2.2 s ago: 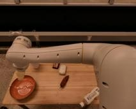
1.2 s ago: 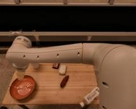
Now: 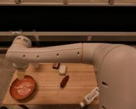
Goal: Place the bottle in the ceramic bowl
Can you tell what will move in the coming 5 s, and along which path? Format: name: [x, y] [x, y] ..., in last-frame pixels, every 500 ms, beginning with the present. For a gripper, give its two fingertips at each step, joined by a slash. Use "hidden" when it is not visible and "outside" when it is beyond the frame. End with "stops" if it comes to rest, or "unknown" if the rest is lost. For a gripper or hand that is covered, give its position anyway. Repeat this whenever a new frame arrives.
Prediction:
robot's right gripper: [24, 63]/[22, 81] [36, 64]/[35, 82] [54, 66]/[55, 82] [66, 70]/[68, 86] [75, 76]/[76, 93] [82, 81]/[82, 99] [87, 86]/[86, 104] [90, 91]/[88, 108] [90, 91]/outside [86, 89]/[86, 107] [84, 90]/[85, 107]

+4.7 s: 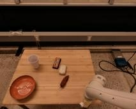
plastic bottle with white label and cap: [91, 97] [91, 97] [91, 97] [91, 97] [90, 97] [83, 91] [73, 84] [60, 78] [41, 74] [28, 76] [24, 78]
robot's right gripper: [85, 89]/[85, 107] [84, 90]/[86, 108] [86, 92]/outside [87, 93]/[86, 108] [86, 97]/[86, 102] [82, 95]/[82, 96] [70, 88]/[70, 89] [54, 81]/[54, 82] [36, 78]/[37, 79] [21, 80]/[21, 81] [18, 83]/[19, 84]

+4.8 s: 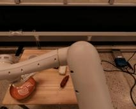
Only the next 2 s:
plastic bottle with white label and cap: [25, 77] [22, 80] [23, 81] [25, 83] [26, 84]
robot's right gripper: [19, 83]/[20, 84] [14, 84]/[16, 88] [12, 83]/[16, 95] [14, 83]/[17, 98] [14, 80]/[17, 96]

